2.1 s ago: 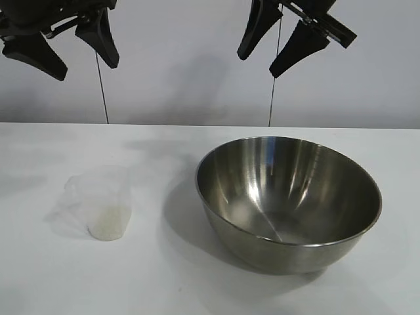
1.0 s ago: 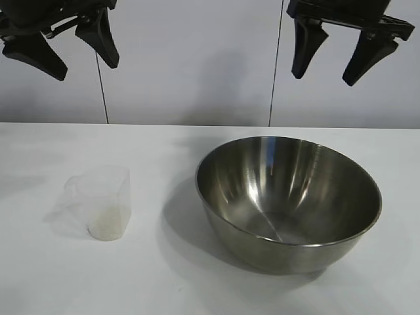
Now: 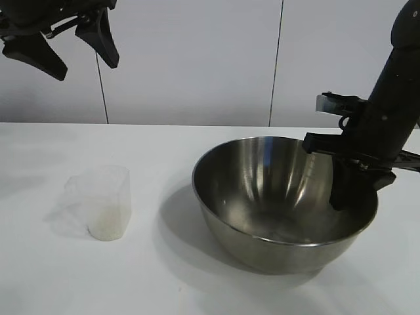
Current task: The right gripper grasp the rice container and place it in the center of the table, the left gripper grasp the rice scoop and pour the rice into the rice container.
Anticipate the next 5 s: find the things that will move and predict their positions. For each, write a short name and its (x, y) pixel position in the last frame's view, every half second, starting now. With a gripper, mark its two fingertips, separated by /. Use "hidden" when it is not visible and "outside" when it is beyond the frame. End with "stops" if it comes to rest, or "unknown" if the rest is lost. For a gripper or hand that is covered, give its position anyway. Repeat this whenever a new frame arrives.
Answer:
stainless steel bowl: (285, 204) (253, 167) (211, 186) (211, 194) (212, 203) stops
left gripper: (63, 79)/(115, 67) (63, 79)/(115, 67) (63, 79)/(115, 67) (63, 79)/(115, 67) (63, 79)/(115, 67) (63, 79)/(115, 67) (64, 78)/(116, 65) (61, 68)/(114, 57) (35, 50)/(95, 43) (0, 112)/(24, 100) (4, 168)/(13, 156)
right gripper: (337, 208)/(360, 208) (311, 174)/(331, 177) (278, 189)/(295, 190) (293, 150)/(325, 156) (309, 110)/(355, 122) (304, 64)/(355, 86) (295, 57)/(345, 83) (295, 57)/(345, 83) (296, 58)/(345, 83) (297, 59)/(346, 84) (299, 61)/(348, 85)

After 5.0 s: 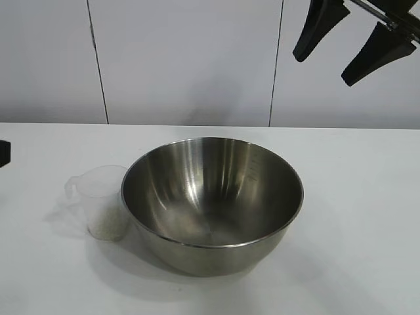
clear plastic rice scoop: (102, 201) (102, 201) (102, 201) (102, 201) (102, 201) (102, 201) (101, 201) (89, 190) (103, 141) (128, 122) (181, 124)
left gripper: (0, 164)/(9, 152) (54, 208)/(56, 199) (52, 230)/(54, 222) (64, 228)/(65, 221) (71, 214)/(71, 207) (77, 200)/(78, 193) (82, 201)/(82, 194) (71, 176)/(72, 170) (74, 134)/(75, 127) (101, 103)/(101, 94) (159, 96)/(159, 87)

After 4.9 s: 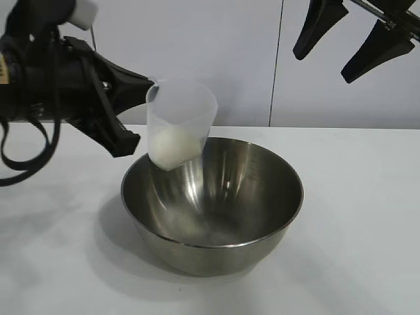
clear plastic rice scoop: (180, 123) (187, 126) (194, 123) (201, 122) (207, 121) hidden (142, 84) (102, 85) (72, 118) (80, 183) (82, 190)
left gripper: (156, 94)/(156, 85) (178, 108)/(176, 97) (194, 99)/(199, 89) (210, 101)/(216, 90) (224, 102)/(230, 91) (165, 95)/(165, 85) (117, 60)/(117, 50) (75, 72)/(75, 62) (41, 112)/(39, 102) (55, 170)/(54, 162) (56, 176)/(56, 168)
right gripper: (298, 59)/(347, 83) (297, 57)/(345, 79) (296, 54)/(344, 77) stops

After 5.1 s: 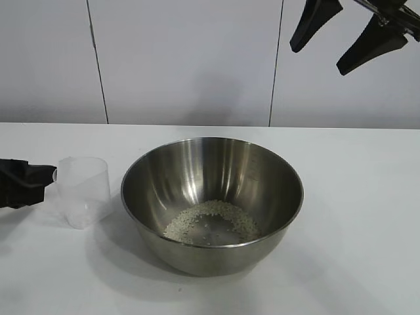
left gripper: (56, 177)/(56, 169) (17, 185)/(17, 177) (37, 65)/(36, 57) outside outside (113, 18)/(114, 7) (112, 18)/(140, 10) (116, 24)/(149, 20) (92, 62)/(140, 52) (99, 92)/(145, 82) (98, 96)/(144, 85)
right gripper: (295, 51)/(342, 74) (295, 51)/(342, 74) (295, 51)/(342, 74) (295, 52)/(342, 75) (294, 51)/(342, 73) (294, 49)/(341, 71) (292, 32)/(337, 53) (291, 20)/(335, 41) (291, 15)/(335, 37) (289, 26)/(333, 50) (291, 44)/(337, 69)

